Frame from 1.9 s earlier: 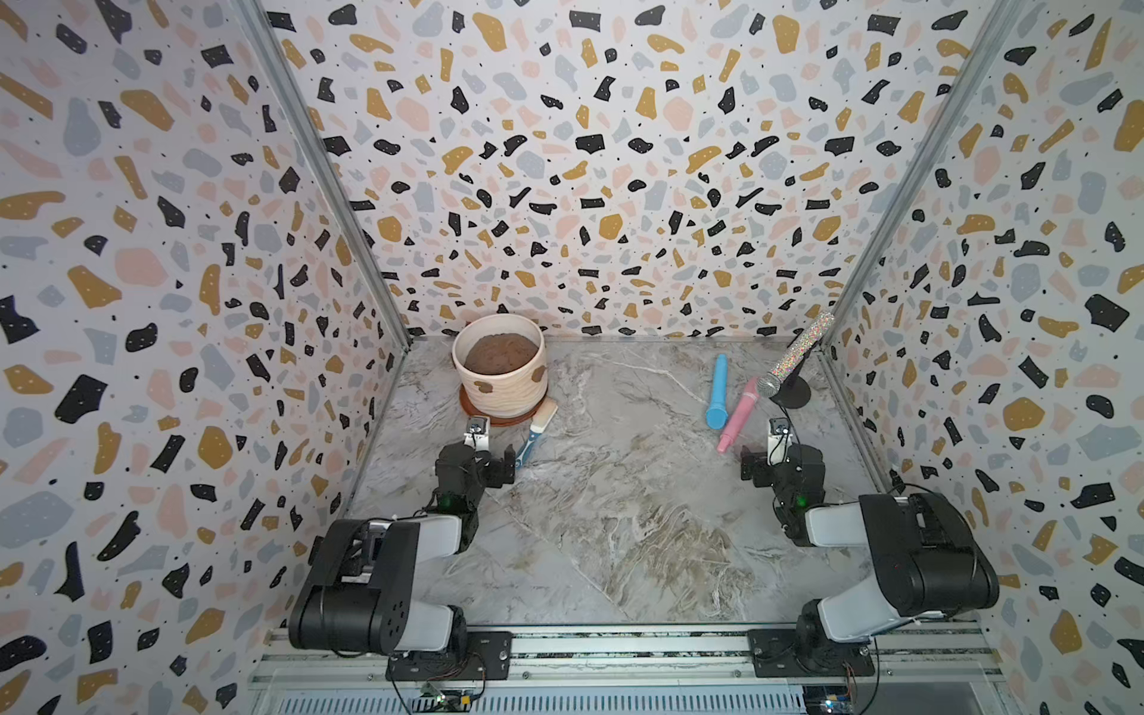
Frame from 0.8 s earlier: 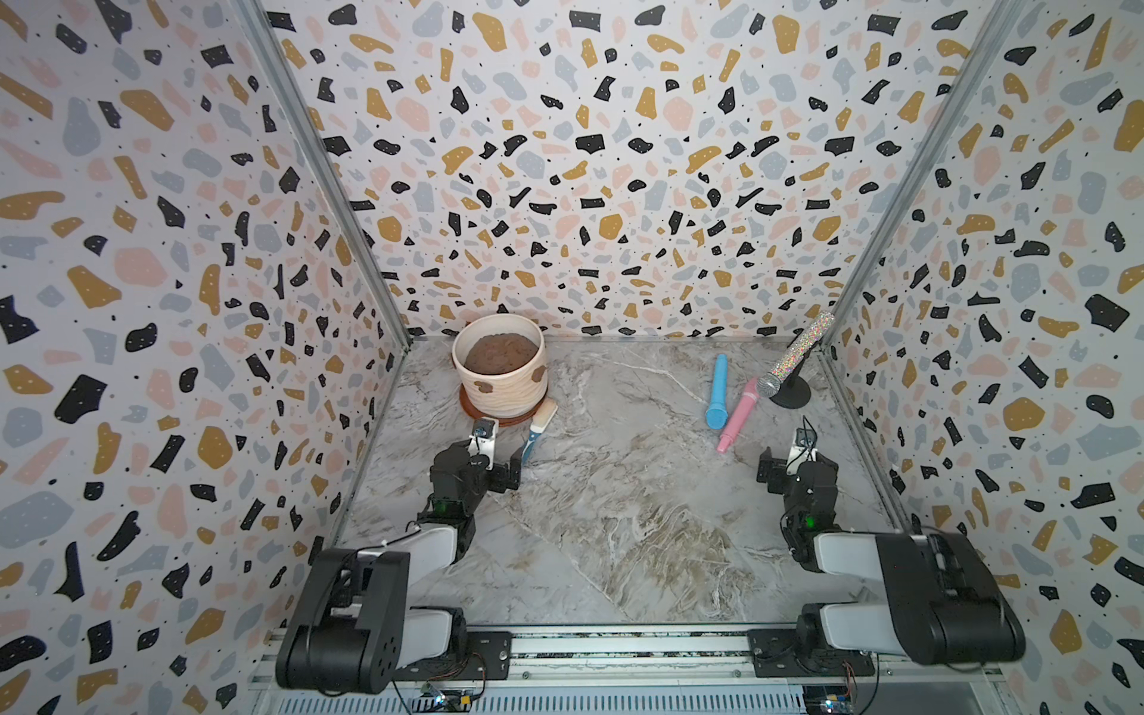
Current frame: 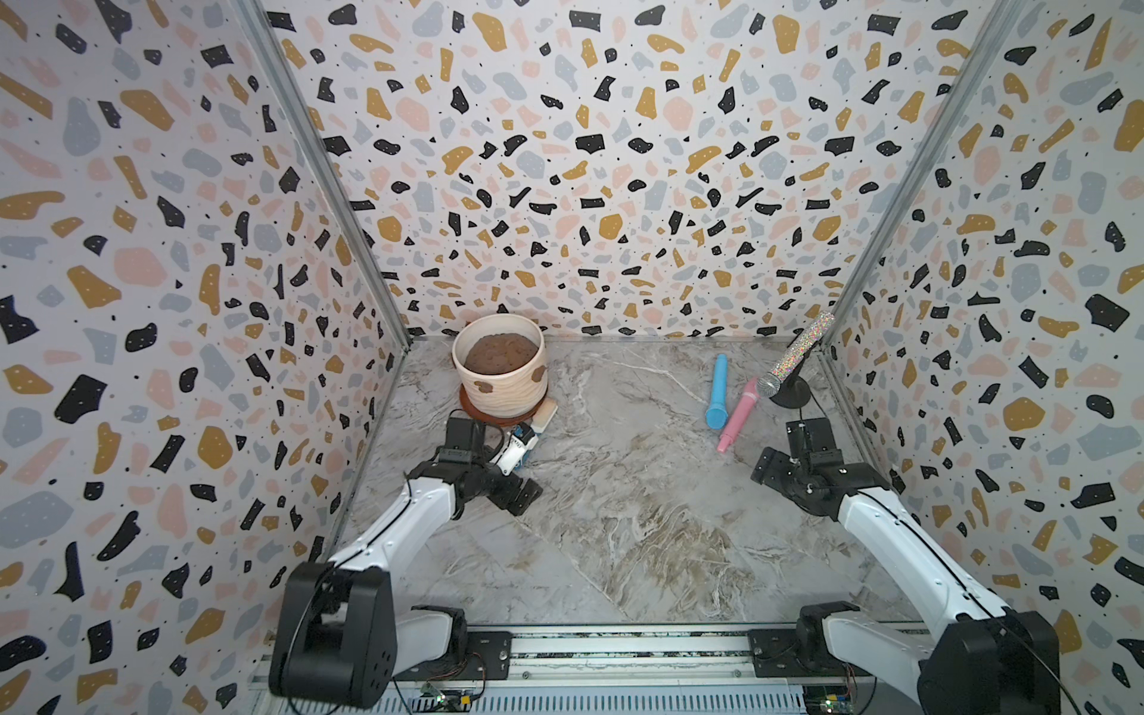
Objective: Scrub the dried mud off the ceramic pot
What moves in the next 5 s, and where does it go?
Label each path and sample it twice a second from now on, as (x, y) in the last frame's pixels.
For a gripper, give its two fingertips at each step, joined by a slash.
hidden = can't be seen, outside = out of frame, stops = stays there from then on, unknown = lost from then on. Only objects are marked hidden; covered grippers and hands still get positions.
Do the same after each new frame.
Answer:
blue-handled scrub brush: (534, 434) (534, 434) (534, 434) (542, 436) hidden (545, 442) (546, 442) (552, 443) hidden (645, 504) (647, 502)
left gripper: (540, 488)/(520, 513) (538, 465)/(526, 488) (543, 457)/(530, 479) (566, 473)/(549, 493) (576, 465)/(560, 488) (571, 446)/(560, 471) (571, 442)/(563, 467) (587, 454)/(578, 478) (645, 508)/(627, 529) (667, 520)/(642, 540) (579, 424)/(552, 450)
right gripper: (753, 477)/(767, 449) (745, 474)/(760, 445) (748, 473)/(762, 444) (748, 470)/(762, 442) (747, 471)/(761, 442) (753, 470)/(767, 441) (756, 470)/(772, 441) (757, 470)/(773, 441) (751, 477)/(767, 449) (737, 465)/(749, 436) (708, 454)/(722, 425)

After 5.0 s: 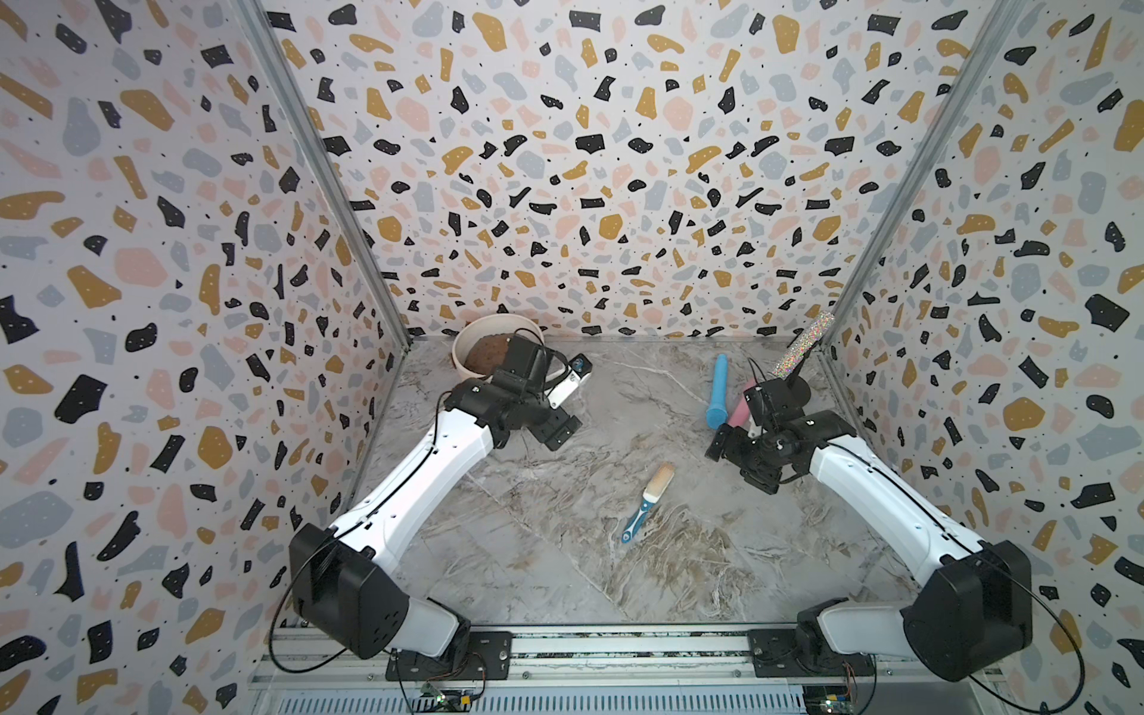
cream ceramic pot with soil and saucer: (500, 368) (500, 368) (500, 368) (498, 374) (527, 386) (556, 401) (583, 405) stops
blue-handled scrub brush: (647, 502) (647, 502) (647, 502) (647, 502) (647, 502) (647, 502) (647, 502) (647, 502) (647, 502) (664, 508) (683, 512)
left gripper: (579, 424)/(552, 450) (534, 383)/(511, 402) (518, 372)/(499, 388) (528, 372)/(508, 388) (568, 385)/(547, 401) (613, 390)/(597, 410) (653, 383)/(642, 408) (646, 381)/(635, 407) (572, 391)/(559, 423) (528, 410)/(514, 446) (537, 423)/(521, 459)
right gripper: (708, 454)/(722, 425) (691, 455)/(707, 427) (683, 454)/(699, 425) (686, 458)/(702, 429) (690, 471)/(705, 442) (695, 496)/(711, 465) (689, 513)/(703, 480) (661, 519)/(673, 489) (641, 503)/(657, 483) (652, 502)/(675, 500) (672, 510)/(696, 510)

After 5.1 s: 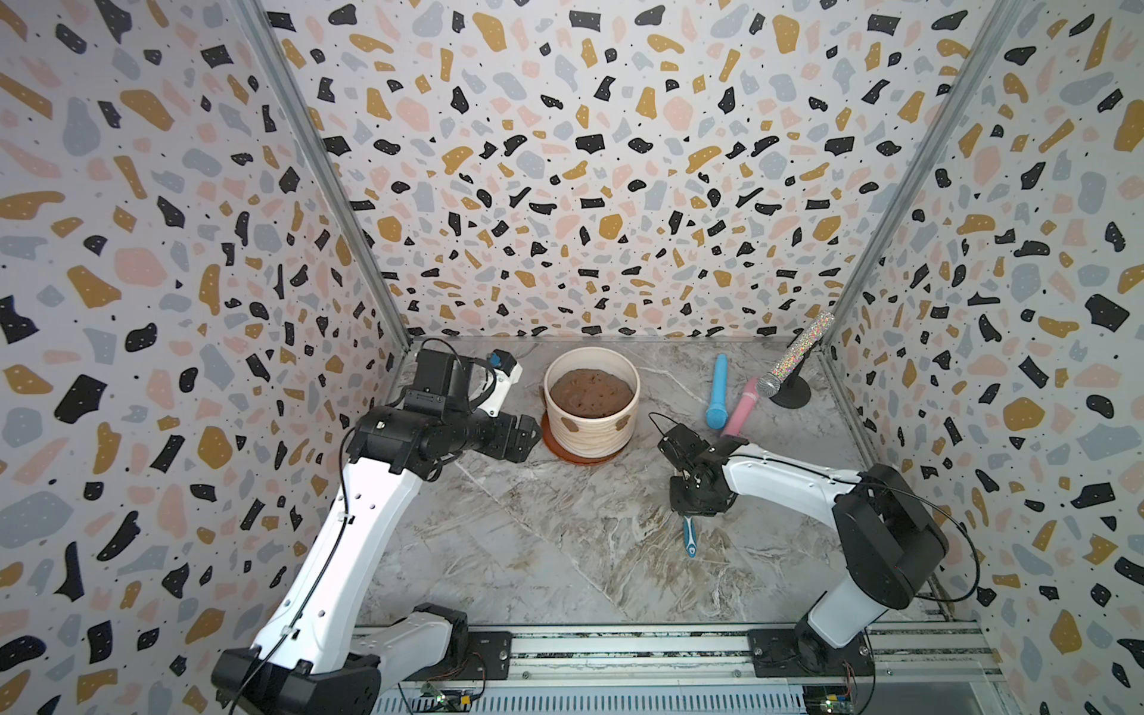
blue-handled scrub brush: (686, 513) (686, 513) (685, 509) (658, 472) (606, 461) (584, 465) (581, 469) (580, 474) (580, 481) (582, 469) (567, 465)
left gripper: (540, 425)/(524, 461) (540, 425)/(524, 461) (538, 429)/(518, 465) (554, 432)/(538, 456) (571, 434)/(561, 449) (560, 431)/(554, 447) (560, 431)/(555, 447) (569, 440)/(561, 452) (570, 449)/(562, 459) (560, 433)/(552, 443) (554, 425)/(545, 436)
right gripper: (676, 511)/(699, 511) (674, 513)/(699, 513) (672, 504)/(695, 504) (651, 480)/(667, 470) (603, 472)/(617, 462) (586, 478)/(598, 467) (582, 482)/(595, 471) (596, 494)/(610, 484) (587, 506)/(599, 492) (582, 484)/(594, 472) (584, 488)/(597, 475)

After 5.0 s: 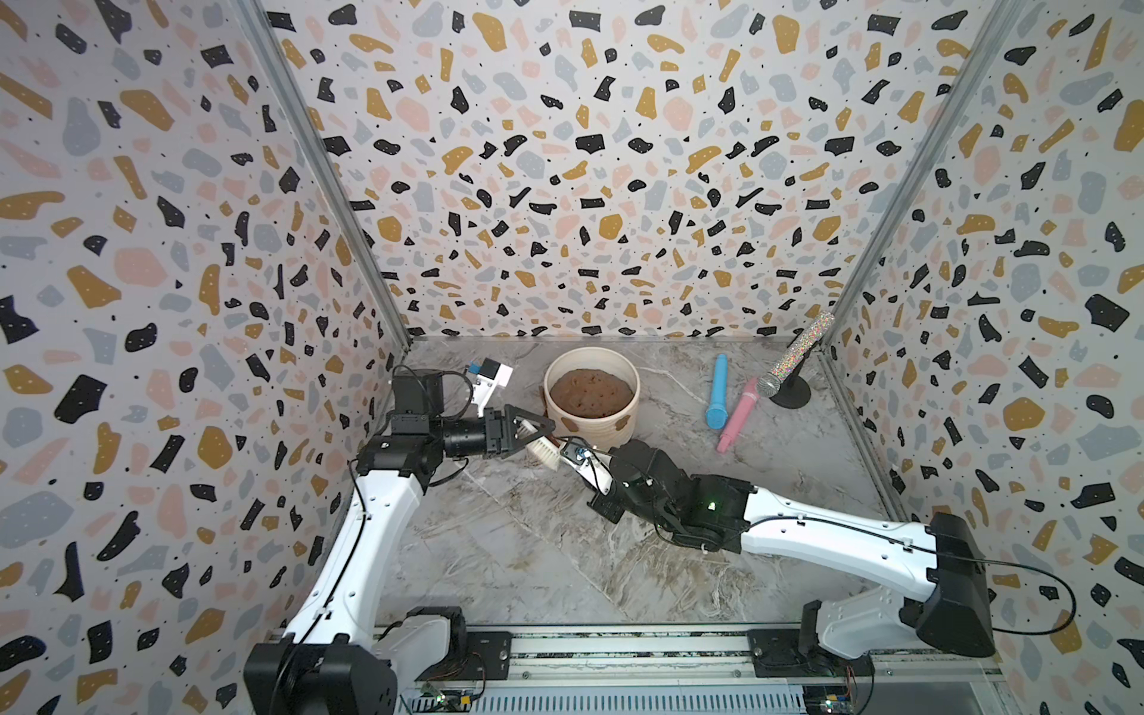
right gripper: (584, 488)/(597, 475) (586, 475)/(599, 463) (592, 486)/(604, 474) (575, 486)/(591, 475) (559, 494)/(587, 484) (567, 481)/(578, 469) (567, 474)/(574, 463) (567, 477)/(574, 466) (565, 473)/(575, 462) (562, 459)/(574, 449) (561, 461)/(574, 450)

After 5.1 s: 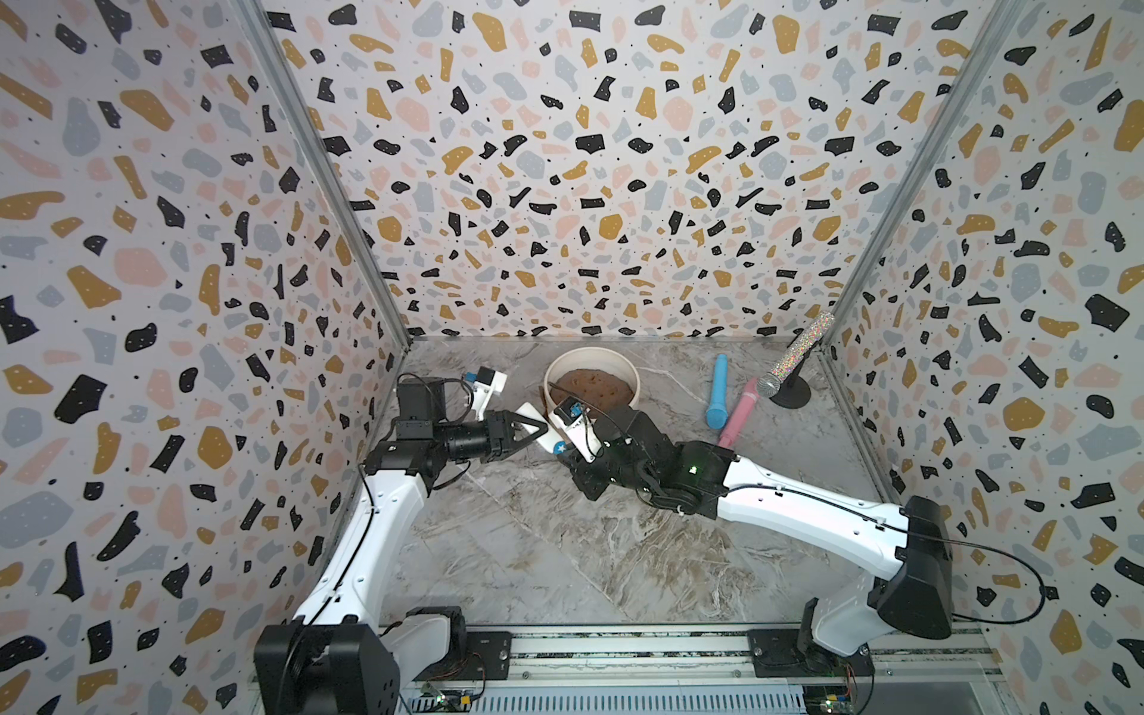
blue-handled scrub brush: (561, 449) (564, 454) (567, 458) (574, 465) (613, 463) (593, 452) (581, 443) (587, 446) (628, 466) (663, 473) (669, 456)
left gripper: (549, 425)/(540, 434) (552, 428)/(544, 437) (555, 429)/(546, 438) (556, 429)/(547, 438) (532, 425)/(523, 442) (485, 432)/(481, 461) (475, 446)/(472, 477) (481, 451)/(478, 482) (485, 453)/(482, 483) (494, 457)/(490, 482) (504, 461)/(496, 483)
right gripper: (561, 461)/(574, 450) (564, 477)/(578, 463) (561, 474)/(571, 462) (564, 475)/(573, 464) (609, 473)/(622, 461) (591, 461)/(605, 448) (581, 452)/(595, 441) (585, 455)/(600, 444) (623, 474)/(637, 461) (660, 484)/(673, 469) (669, 464)/(674, 450)

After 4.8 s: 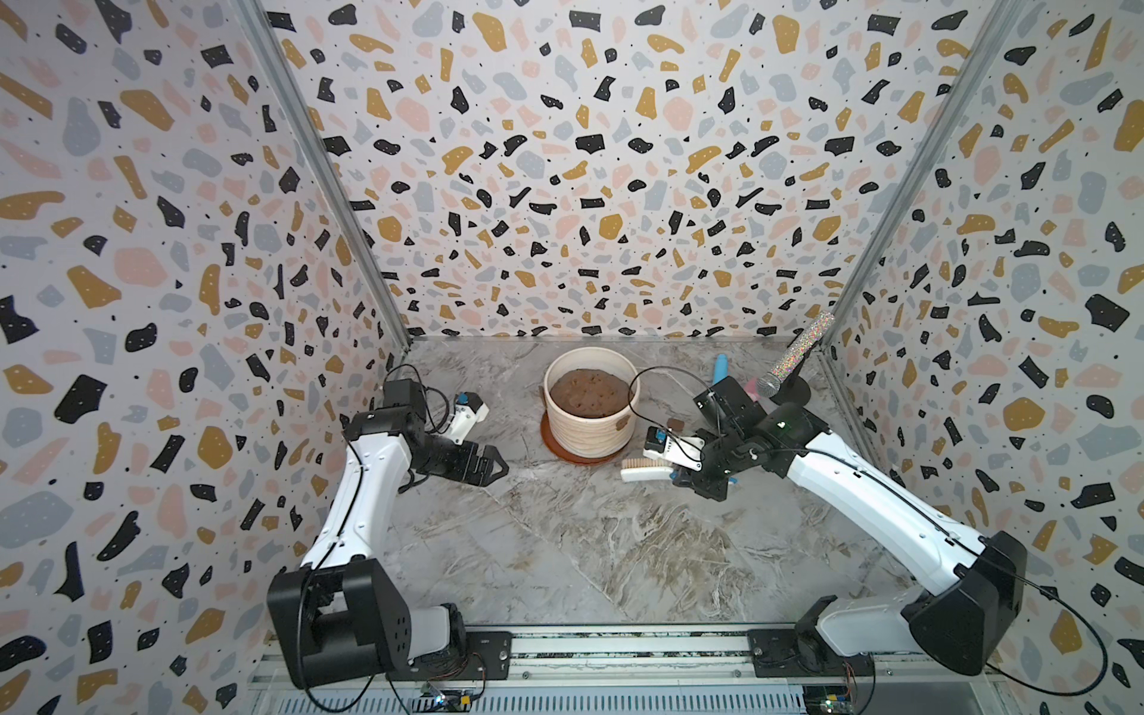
cream ceramic pot with soil and saucer: (592, 404) (592, 404) (594, 402) (594, 402) (594, 402) (594, 402) (593, 402) (593, 402) (592, 402) (576, 414) (563, 427)
blue-handled scrub brush: (676, 472) (656, 424) (672, 420) (691, 438) (713, 411) (698, 423) (724, 444) (725, 448) (726, 453) (724, 454) (714, 472)
left gripper: (504, 459)/(497, 481) (504, 463)/(495, 486) (504, 465)/(495, 486) (504, 465)/(495, 486) (503, 456)/(491, 479) (541, 451)/(515, 473) (578, 425)/(555, 434) (586, 416)/(571, 430) (594, 407)/(587, 426) (603, 421)/(582, 441) (616, 416)/(597, 440)
right gripper: (676, 481)/(683, 467) (654, 431)/(656, 416) (669, 429)/(672, 413) (689, 447)/(694, 432) (708, 423)/(715, 409) (693, 434)/(703, 419) (717, 453)/(729, 440) (719, 458)/(731, 445) (720, 464)/(733, 450) (718, 465)/(730, 450) (711, 484)/(723, 471)

